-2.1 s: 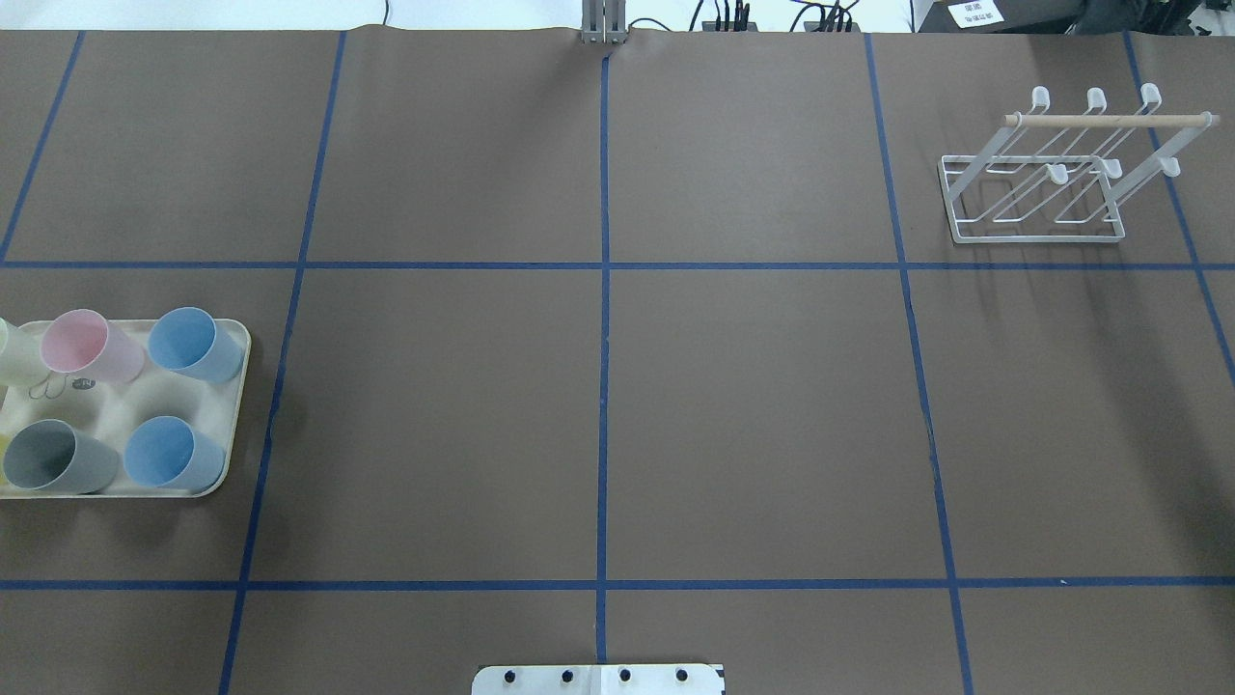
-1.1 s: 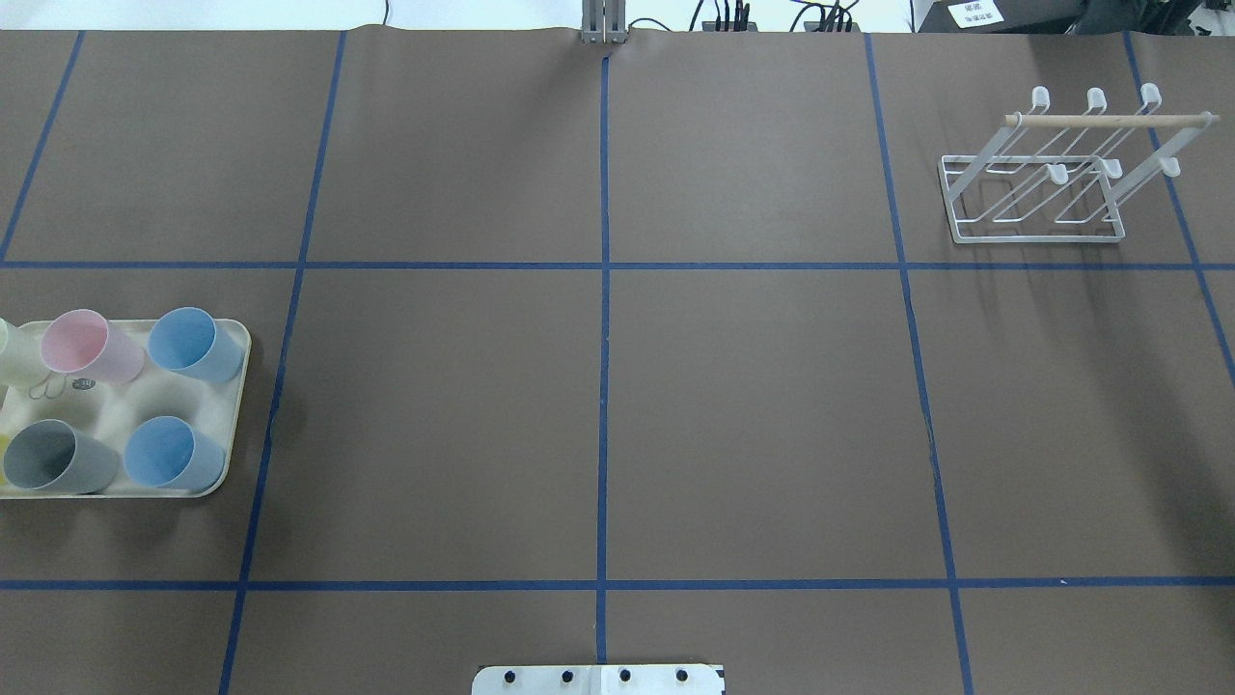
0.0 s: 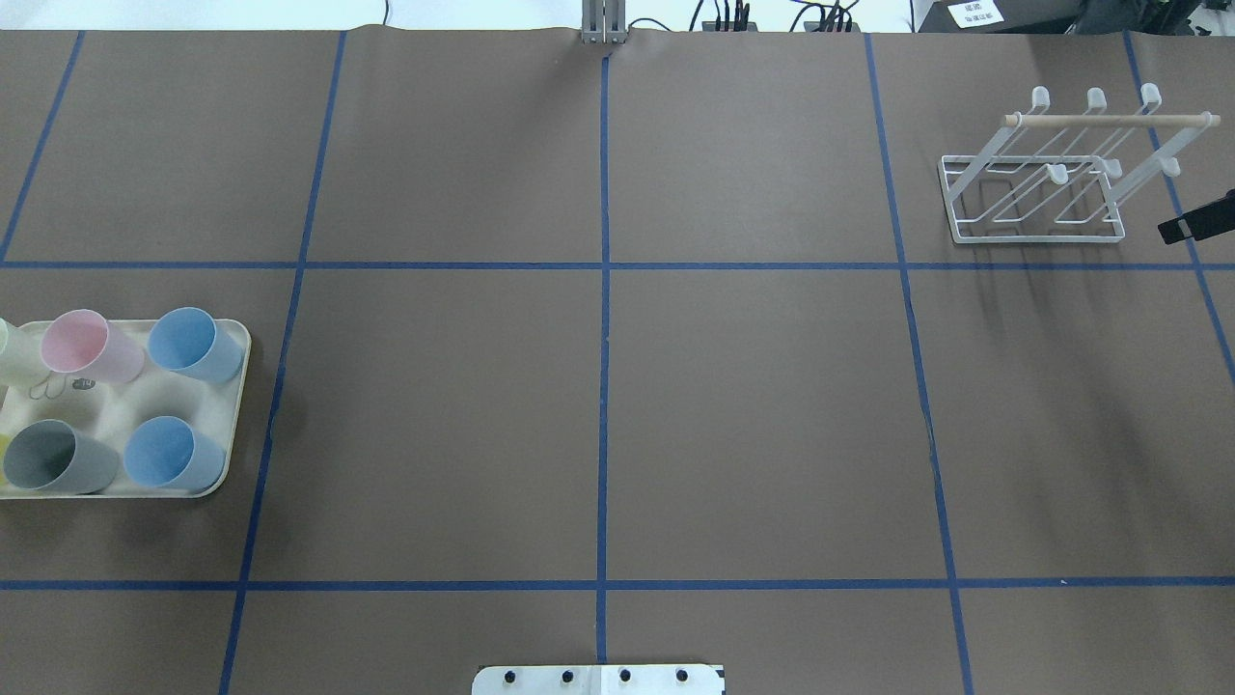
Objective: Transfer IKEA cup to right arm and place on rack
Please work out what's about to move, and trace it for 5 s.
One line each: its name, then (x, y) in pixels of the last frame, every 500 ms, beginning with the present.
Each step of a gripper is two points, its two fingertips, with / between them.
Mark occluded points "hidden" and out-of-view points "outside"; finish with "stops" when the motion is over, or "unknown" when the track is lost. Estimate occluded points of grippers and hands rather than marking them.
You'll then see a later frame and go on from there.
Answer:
white cup: (13, 353) (13, 353) (13, 353) (13, 353) (13, 353) (13, 353) (5, 290) (12, 154) (70, 66) (212, 96) (352, 147)
robot's left gripper: outside outside outside outside outside outside outside outside outside (178, 100)/(179, 98) (302, 159)/(303, 158)
robot's right gripper: (1165, 235)/(1227, 208) (1142, 238)/(1203, 210) (1138, 240)/(1199, 212) (1137, 241)/(1198, 214) (1137, 242)/(1198, 214) (1136, 241)/(1196, 213) (1120, 206)/(1181, 171) (1005, 145)/(1060, 98) (939, 129)/(990, 74) (782, 163)/(824, 98) (662, 204)/(698, 134)

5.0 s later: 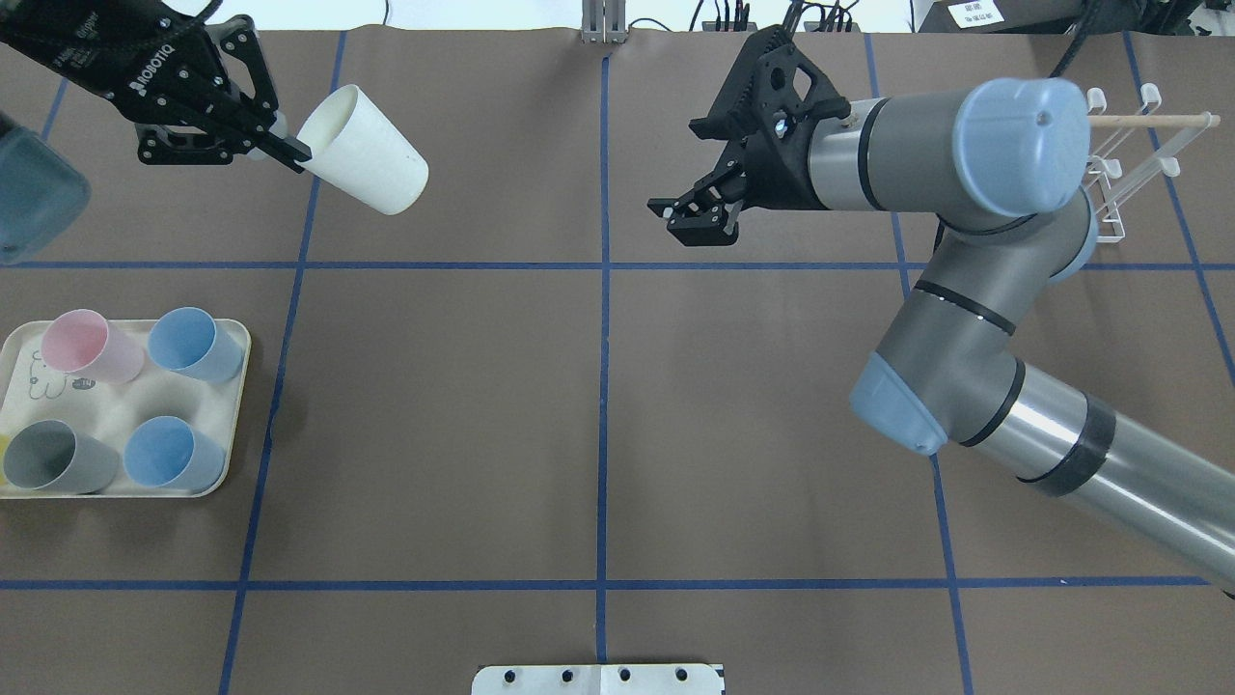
white cup: (363, 151) (478, 171) (514, 170) (538, 166) (542, 166) (548, 170) (553, 177) (557, 180) (558, 181) (561, 178) (575, 179)
robot's left gripper: (307, 162)/(308, 161) (423, 191)/(425, 189) (486, 188)/(487, 187) (489, 188)/(490, 186) (491, 189)/(492, 187) (496, 191)/(497, 189) (503, 198)/(504, 197) (506, 206)/(508, 205) (508, 209)/(509, 208) (507, 212)/(512, 205) (494, 220)/(528, 178)
robot's right gripper: (655, 207)/(692, 136) (585, 234)/(628, 155) (548, 253)/(594, 171) (540, 251)/(586, 167) (541, 243)/(586, 155) (543, 250)/(584, 161) (542, 247)/(580, 165) (542, 245)/(581, 162) (549, 229)/(585, 157) (555, 222)/(588, 159) (567, 228)/(598, 166)

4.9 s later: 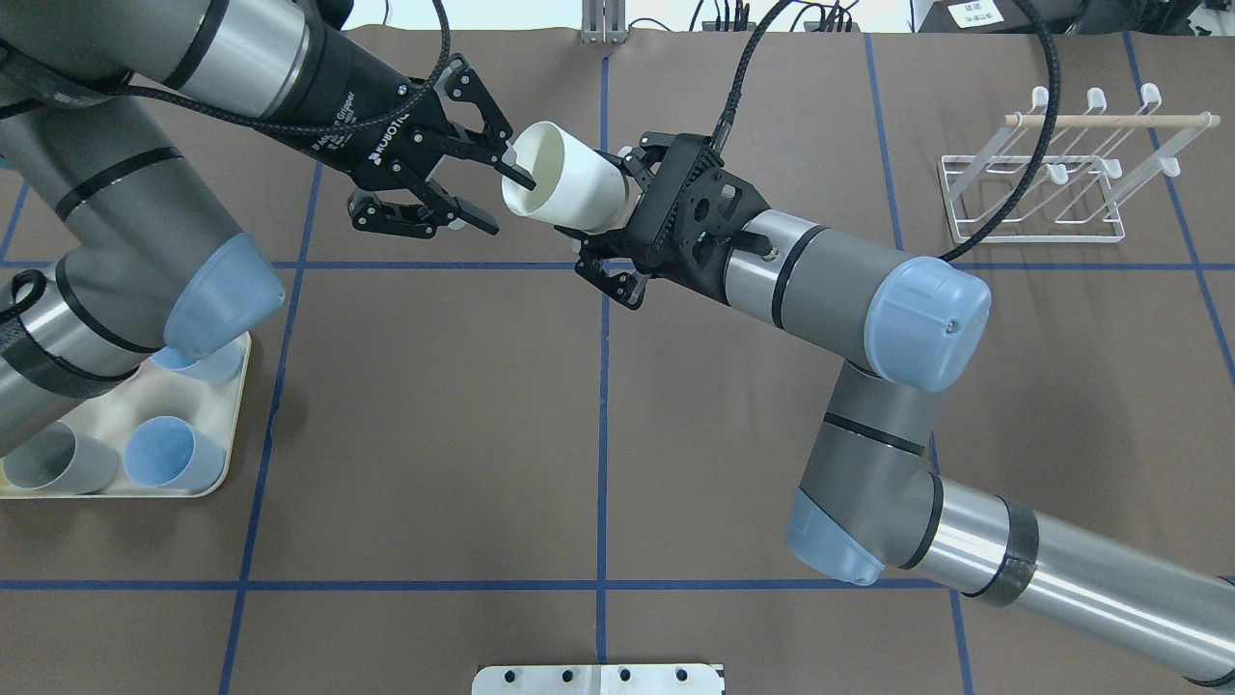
white cup: (565, 180) (612, 176) (689, 148) (837, 129) (1005, 111) (1175, 93) (1175, 109) (1169, 125) (1161, 140) (1148, 145) (1138, 149)
robot's left gripper: (500, 219)/(525, 187) (453, 217)/(517, 135) (347, 193)/(410, 131) (198, 191)/(259, 155) (109, 197)/(171, 173) (102, 202)/(165, 178) stops
robot's right gripper: (562, 226)/(593, 163) (603, 225)/(635, 166) (697, 195)/(730, 139) (854, 175)/(885, 116) (1075, 141)/(1091, 76) (1226, 106)/(1205, 48) outside/(1204, 57) (1227, 116)/(1178, 80) (1213, 128)/(1163, 95) (1196, 131)/(1148, 99) (1191, 135)/(1142, 104)

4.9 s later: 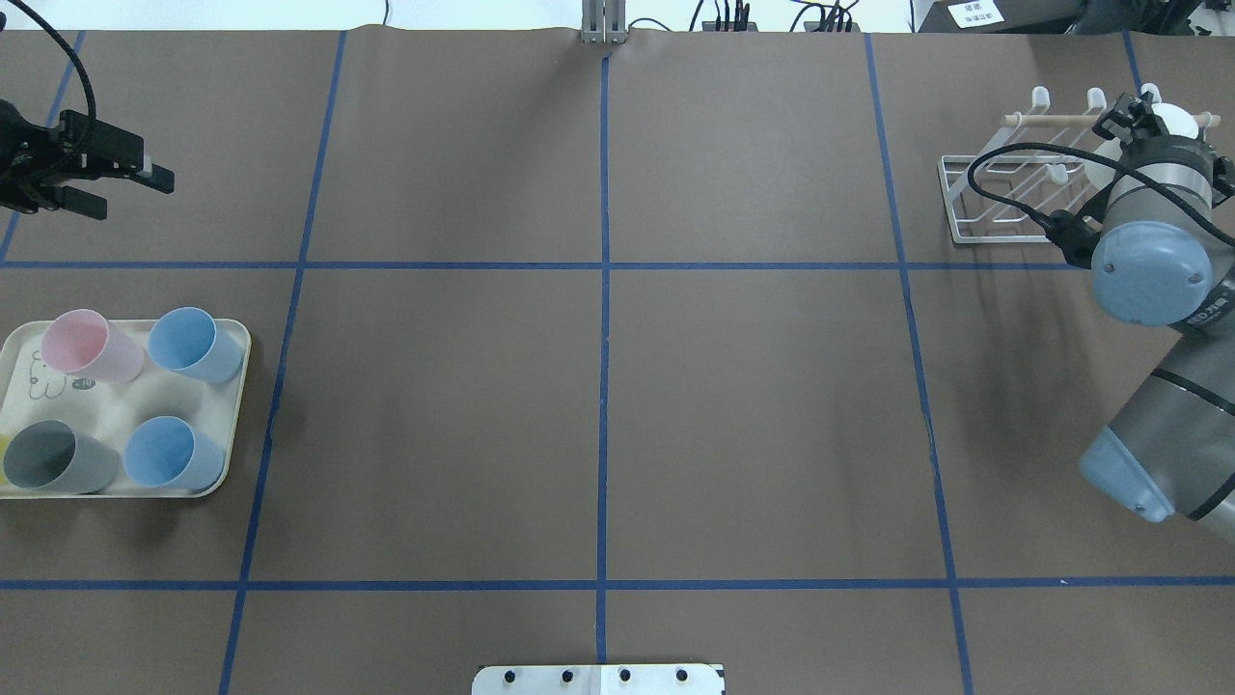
white cup: (1139, 149) (1134, 153) (1128, 157) (1100, 176) (1090, 183) hidden hidden hidden hidden hidden hidden
robot's left gripper: (107, 208)/(169, 185) (107, 208)/(169, 185) (107, 209)/(169, 185) (107, 208)/(170, 184) (105, 206)/(167, 183) (57, 191)/(122, 178) outside/(33, 214) outside/(1, 267) outside/(68, 306) (18, 326)/(87, 331) (46, 337)/(74, 340)
robot's right gripper: (1192, 134)/(1143, 103) (1186, 139)/(1137, 109) (1184, 140)/(1135, 110) (1188, 147)/(1120, 104) (1164, 129)/(1099, 82) (1096, 151)/(1068, 80) (995, 203)/(1028, 123) (927, 236)/(984, 174) (913, 249)/(973, 194) (904, 254)/(962, 199) (903, 253)/(960, 198)

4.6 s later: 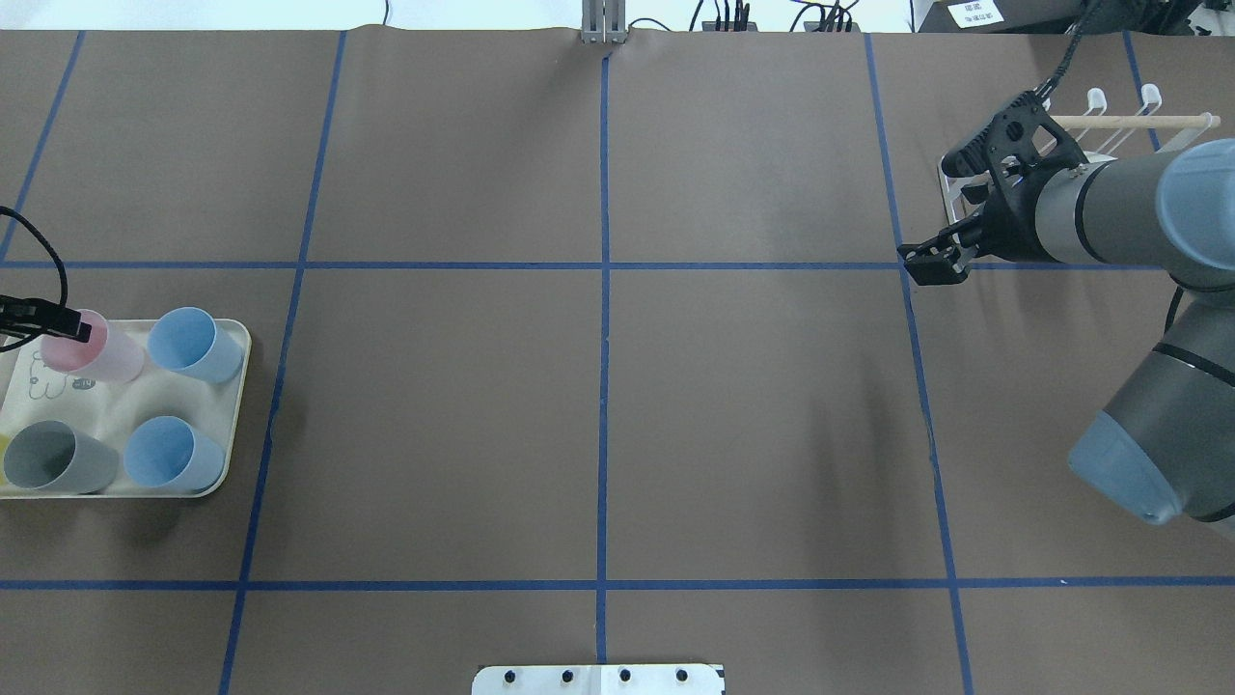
pink cup: (91, 346) (80, 326) (69, 306) (92, 257) (152, 177) (220, 118) (318, 126) (410, 140) (483, 166) (530, 181) (534, 181)
robot's left gripper: (18, 328)/(86, 333) (54, 340)/(68, 341) (53, 330)/(55, 330) (10, 250)/(12, 250) (82, 162)/(83, 161) (174, 135)/(175, 134) (270, 136)/(272, 134) (358, 162)/(360, 160) (447, 190)/(448, 188) (481, 204)/(483, 203) (487, 210)/(489, 208)
robot's right gripper: (904, 254)/(961, 199) (902, 253)/(960, 198) (894, 248)/(952, 192) (842, 215)/(899, 157) (765, 189)/(821, 127) (695, 202)/(747, 136) (612, 232)/(662, 154) (553, 248)/(604, 162) (526, 254)/(576, 163) stops

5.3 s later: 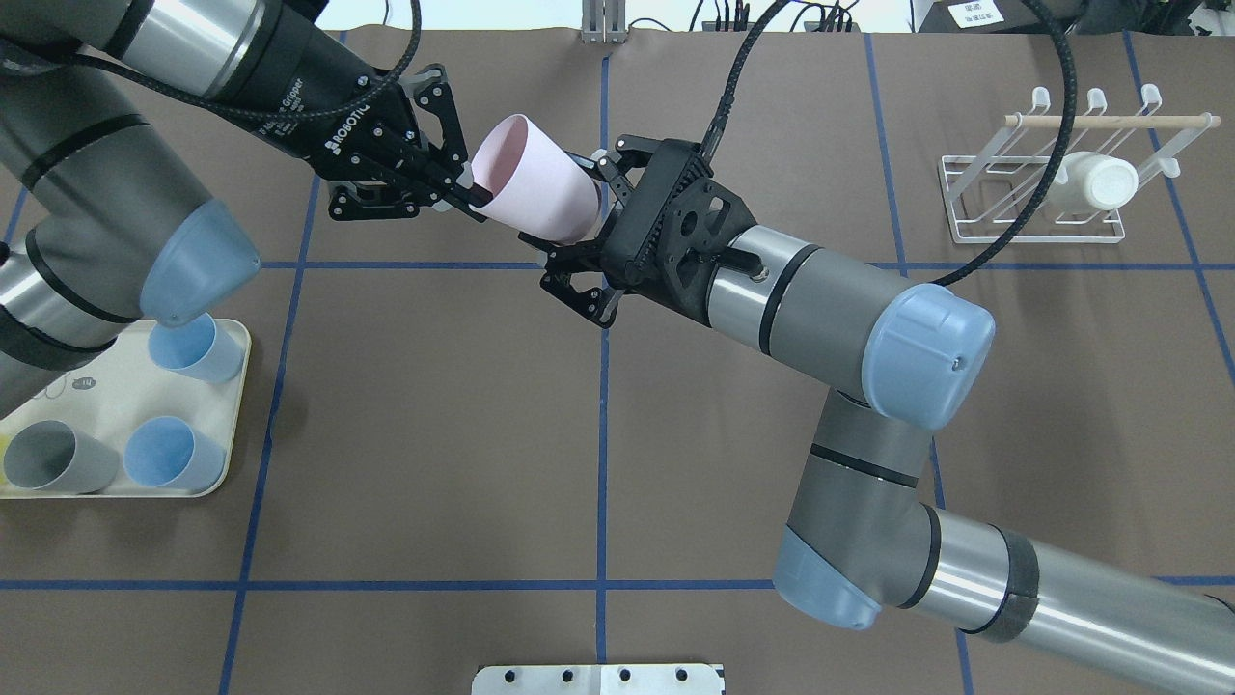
pink cup: (536, 181) (539, 185) (563, 178) (653, 133) (775, 75) hidden hidden hidden (1102, 25) (1108, 37) (1106, 53)
robot's left gripper: (488, 210)/(490, 209) (488, 210)/(509, 188) (439, 210)/(509, 133) (359, 179)/(423, 108) (322, 189)/(384, 125) (293, 197)/(354, 144) (281, 193)/(341, 145) (278, 197)/(338, 149) stops
robot's right gripper: (526, 235)/(564, 165) (531, 238)/(567, 174) (551, 236)/(587, 175) (647, 187)/(684, 131) (795, 121)/(825, 57) (979, 32)/outside outside outside (1165, 2)/outside (1177, 26)/outside (1173, 40)/(1132, 7)

